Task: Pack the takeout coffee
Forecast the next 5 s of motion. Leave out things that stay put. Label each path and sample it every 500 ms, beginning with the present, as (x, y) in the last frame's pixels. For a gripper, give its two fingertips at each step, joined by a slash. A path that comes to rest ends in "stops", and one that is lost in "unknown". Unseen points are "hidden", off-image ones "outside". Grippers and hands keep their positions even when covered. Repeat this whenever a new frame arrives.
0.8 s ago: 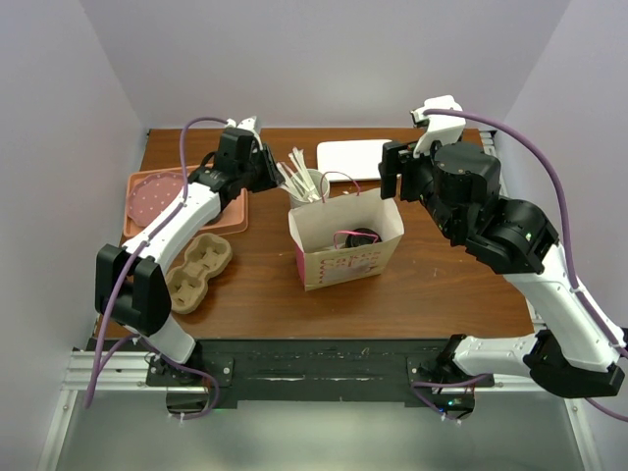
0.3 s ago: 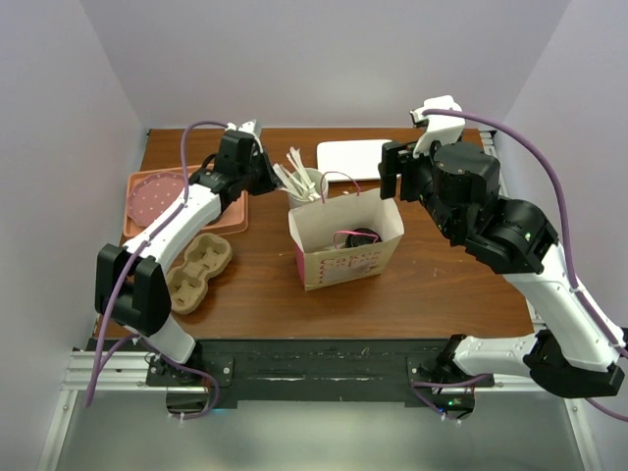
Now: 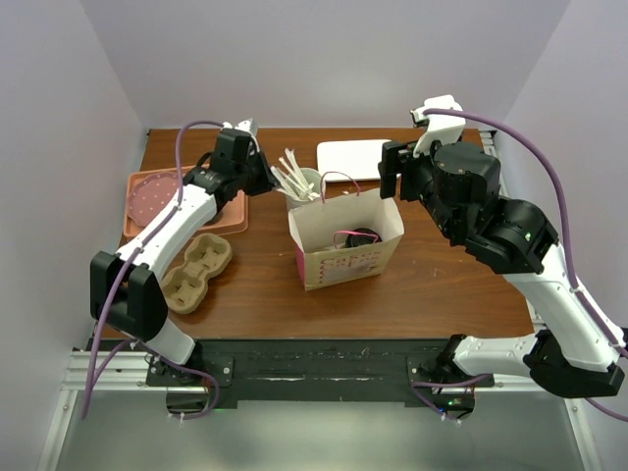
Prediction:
white paper-wrapped straw: (290, 185) (289, 184) (281, 170) (270, 151) (266, 155) (290, 202) (303, 224) (305, 238) stops
robot's left gripper: (278, 184)/(278, 184) (275, 163)/(275, 163) (263, 143)/(263, 143) (241, 109)/(241, 109) (234, 132)/(234, 132) (271, 175)/(271, 175) (289, 206)/(289, 206) (279, 182)/(297, 182) (236, 167)/(262, 181) (237, 178)/(264, 188) (235, 174)/(263, 186)
robot's right gripper: (382, 162)/(418, 154) (383, 162)/(420, 154) (391, 160)/(429, 154) (413, 161)/(452, 159) (415, 167)/(455, 163) (417, 170)/(457, 164) (416, 174)/(456, 168) (408, 184)/(452, 176) (404, 195)/(443, 194) (406, 193)/(445, 195) (405, 189)/(444, 191)

